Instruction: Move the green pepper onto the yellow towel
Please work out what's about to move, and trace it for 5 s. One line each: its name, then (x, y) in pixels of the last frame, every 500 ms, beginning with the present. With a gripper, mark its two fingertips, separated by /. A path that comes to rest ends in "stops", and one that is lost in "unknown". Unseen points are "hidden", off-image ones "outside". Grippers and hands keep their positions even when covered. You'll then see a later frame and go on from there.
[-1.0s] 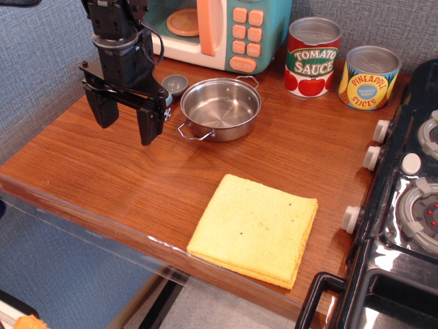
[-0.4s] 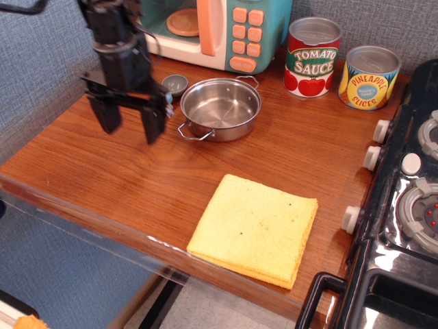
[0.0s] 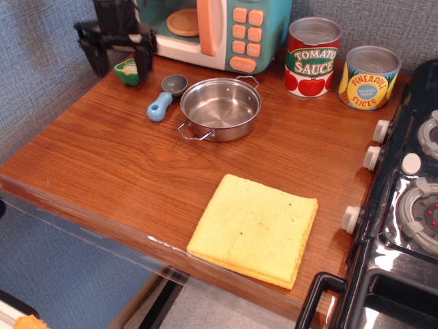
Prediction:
green toy pepper half: (131, 71) (131, 71) (136, 72) (130, 72) (128, 75) (136, 73) (190, 158) (245, 158) (285, 175) (279, 208) (277, 207)
black robot gripper: (101, 75)/(143, 82) (92, 53)/(133, 55) (106, 69)/(145, 73) (110, 73)/(148, 77) (109, 76)/(147, 81) (116, 72)/(160, 83) (172, 154)/(215, 175) (226, 153)/(266, 177) (267, 163)/(305, 195) (237, 147)/(278, 180) (144, 96)/(190, 116)

